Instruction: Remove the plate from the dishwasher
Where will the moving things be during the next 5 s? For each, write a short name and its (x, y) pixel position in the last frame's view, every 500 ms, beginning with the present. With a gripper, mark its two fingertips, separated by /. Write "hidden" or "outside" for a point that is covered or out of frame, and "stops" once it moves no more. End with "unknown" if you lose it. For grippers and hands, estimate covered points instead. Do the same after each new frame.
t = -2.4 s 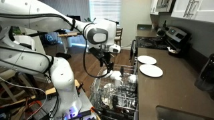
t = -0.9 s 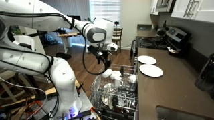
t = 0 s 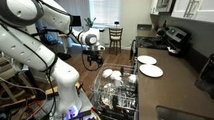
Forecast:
gripper: (99, 68)/(91, 66) (97, 72)/(90, 70) (97, 76)/(90, 74) (98, 76)/(91, 74) (100, 78)/(93, 75) (100, 78)/(93, 75) (100, 79)/(94, 76) (98, 81)/(95, 80) (96, 80)/(95, 80) (96, 79)/(95, 79) (96, 77)/(96, 76)

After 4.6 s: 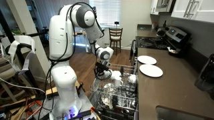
white plate: (96, 84) (96, 82) (96, 82) (97, 80) (99, 78) (103, 77) (105, 77) (108, 77) (109, 77) (110, 76) (112, 75)
gripper: (96, 78)/(96, 78) (96, 76)/(96, 76) (97, 76)/(96, 76) (97, 74)/(97, 74) (99, 72)/(98, 72) (101, 72)/(101, 71) (104, 71)/(103, 71) (105, 71)/(104, 71) (105, 72)/(105, 72) (105, 72)/(105, 72) (107, 71)/(107, 71)

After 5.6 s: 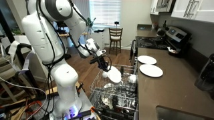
white plate: (114, 74) (115, 74) (118, 70) (117, 68) (116, 67) (117, 68) (121, 70) stops
gripper: (108, 71)/(107, 72) (108, 72)/(108, 72) (111, 69)/(111, 69) (109, 67)/(109, 67) (108, 66)/(107, 66) (109, 67)/(109, 67) (114, 70)/(113, 71) stops

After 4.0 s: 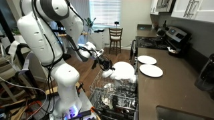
white plate: (123, 70) (123, 70) (122, 70) (123, 68) (124, 66) (127, 63) (131, 62) (136, 64) (138, 65) (140, 65) (141, 66)
gripper: (115, 70)/(115, 70) (115, 70)/(115, 71) (114, 70)/(114, 70) (115, 68)/(114, 68) (116, 66)/(116, 67) (119, 64)/(119, 64) (122, 63)/(122, 64) (127, 65)/(127, 65) (130, 66)/(130, 66) (131, 66)/(131, 66) (132, 66)/(132, 66)

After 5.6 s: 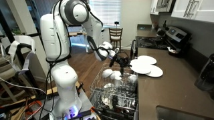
white plate: (141, 67) (142, 67) (143, 67) (144, 67) (146, 67) (146, 67) (146, 68) (147, 68) stops
gripper: (132, 66)/(132, 67) (132, 67)/(132, 68) (133, 67)/(133, 67) (135, 67)/(134, 67) (136, 67)/(136, 67) (137, 67)/(137, 67) (137, 67)/(137, 67) (138, 67)/(137, 68) (139, 68)/(138, 68) stops

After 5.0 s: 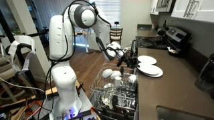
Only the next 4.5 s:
gripper: (140, 67)/(139, 68) (141, 66)/(139, 68) (142, 66)/(140, 69) (143, 66)/(139, 70) (142, 67)/(138, 69) (141, 65)/(136, 68) (138, 64)/(133, 67) (135, 63)/(129, 66) (133, 62)/(125, 65) (132, 61)/(124, 65)

